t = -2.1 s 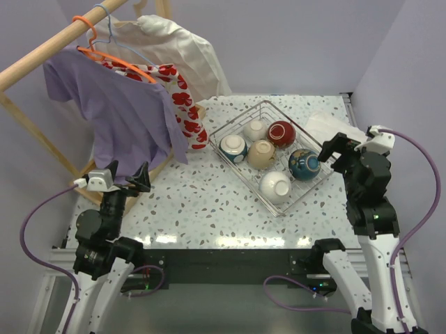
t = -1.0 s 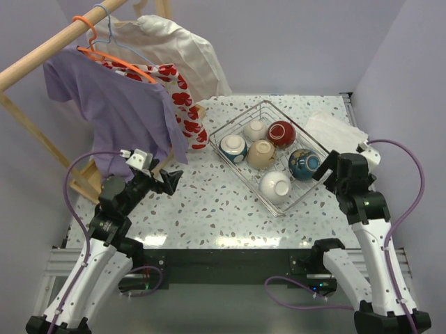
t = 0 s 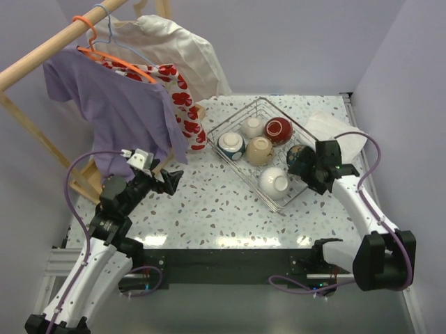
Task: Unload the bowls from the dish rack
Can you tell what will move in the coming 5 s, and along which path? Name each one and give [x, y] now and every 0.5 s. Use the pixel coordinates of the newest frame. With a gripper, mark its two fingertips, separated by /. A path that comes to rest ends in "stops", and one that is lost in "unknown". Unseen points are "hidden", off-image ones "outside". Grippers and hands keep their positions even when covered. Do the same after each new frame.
large white bowl: [274, 182] [274, 173] [274, 173] [274, 173] [274, 173] [275, 174] [276, 174] [277, 175] [277, 176] [277, 174] [274, 169]
blue patterned bowl: [302, 159] [298, 149] [298, 149] [298, 148] [298, 148] [298, 148] [298, 148] [298, 148] [298, 148] [298, 148] hidden
red bowl: [278, 131] [272, 123] stops
robot's right gripper: [289, 171]/[308, 185] [293, 153]/[314, 166] [291, 153]/[317, 160] [257, 157]/[284, 156] [254, 163]/[278, 161] [259, 164]/[282, 164] [260, 164]/[283, 165] [261, 165]/[282, 166] [262, 165]/[282, 167] [267, 167]/[287, 169] [266, 161]/[288, 164]

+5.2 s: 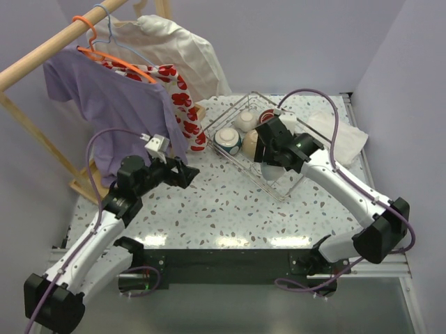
large white bowl: [272, 167] [265, 165] [257, 163] [252, 162] [248, 162] [233, 165] hidden [178, 196] stops
robot's left gripper: [180, 162]/[198, 170] [211, 165]/[226, 172] [234, 158]/[244, 171] [245, 165]/[250, 173] [248, 171]/[248, 173] [237, 177]/[238, 179] [204, 192]/[205, 193] [190, 202]/[191, 203] [186, 200]/[199, 205] [177, 178]/[201, 185] [155, 175]/[181, 178]
robot's right gripper: [262, 156]/[283, 159] [254, 151]/[275, 154] [247, 152]/[267, 155] [242, 151]/[261, 155] [239, 153]/[259, 157] [244, 146]/[268, 151] [258, 151]/[284, 154] [259, 156]/[285, 159] [260, 159]/[286, 161] [266, 153]/[293, 152] [280, 149]/[306, 146]

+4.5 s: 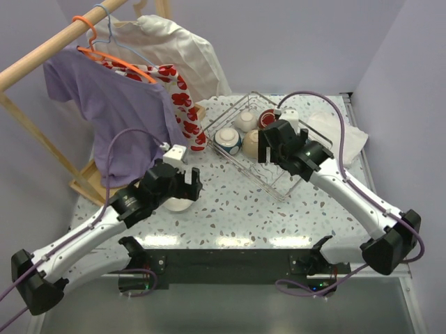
blue patterned bowl: [298, 148] [297, 148] [297, 149] [297, 149] [297, 149] [298, 150] [295, 147] [288, 145] [274, 149] [263, 152] [255, 155]
robot's left gripper: [177, 178]/[201, 185] [155, 175]/[181, 178] [153, 175]/[179, 178] [154, 176]/[180, 178] [155, 176]/[181, 179] [156, 175]/[182, 178] [168, 173]/[192, 179] [201, 167]/[221, 178] [237, 157]/[252, 175] [254, 154]/[265, 169] [262, 166]/[262, 167]
robot's right gripper: [266, 153]/[293, 152] [280, 149]/[306, 146] [282, 148]/[305, 141] [284, 149]/[305, 143] [285, 149]/[305, 144] [288, 148]/[307, 144] [286, 144]/[308, 141] [276, 138]/[299, 139] [264, 144]/[286, 145] [255, 150]/[274, 151] [252, 151]/[269, 153]

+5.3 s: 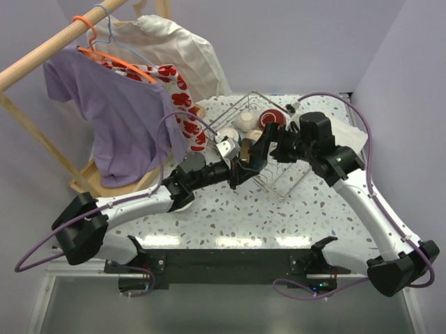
blue patterned bowl: [252, 156] [217, 177] [185, 185] [177, 191] stops
robot's left gripper: [258, 169]/[258, 170] [225, 187]/[226, 188] [195, 193]/[196, 194] [190, 198]/[191, 198] [189, 201]/[193, 203] [182, 191]/[203, 201] [164, 177]/[189, 182] [152, 172]/[178, 175] stops
robot's right gripper: [250, 150]/[270, 152] [256, 145]/[278, 146] [257, 147]/[279, 149] [256, 152]/[278, 154] [256, 156]/[278, 157] [253, 157]/[275, 159] [250, 144]/[272, 147] [256, 136]/[278, 138] [257, 132]/[279, 134] [269, 115]/[291, 119] [269, 116]/[291, 120]

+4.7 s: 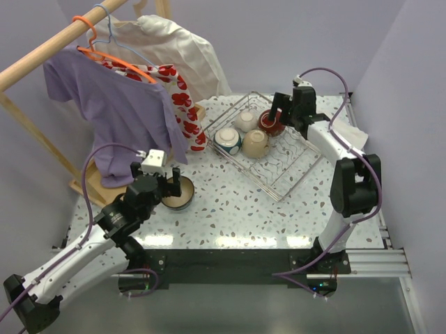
robot's right gripper: [269, 115]/[290, 120] [269, 118]/[290, 122] [270, 117]/[290, 120] [267, 119]/[287, 122] [267, 119]/[286, 122] [267, 119]/[284, 122] [267, 118]/[283, 120] [268, 117]/[281, 119] [266, 119]/[279, 119] stops

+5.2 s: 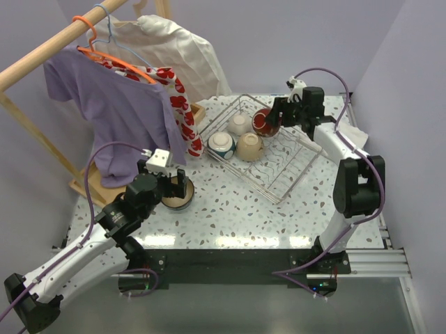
red bowl: [266, 122] [267, 125] [265, 127] [264, 136] [261, 142] [255, 145] [254, 146] [254, 147] [253, 148] stops
robot's left gripper: [162, 170]/[187, 177] [162, 170]/[187, 177] [163, 171]/[188, 178] [177, 161]/[201, 169] [205, 151]/[223, 168] [222, 143]/[232, 166] [242, 130]/[244, 154] [248, 126]/[247, 149] [252, 133]/[248, 154] [253, 136]/[249, 157] [253, 140]/[249, 156]
robot's right gripper: [266, 119]/[279, 118] [266, 123]/[280, 119] [261, 125]/[276, 118] [260, 140]/[274, 130] [261, 145]/[274, 134] [256, 148]/[268, 135] [255, 150]/[266, 137] [254, 151]/[265, 137] [253, 153]/[263, 138] stops

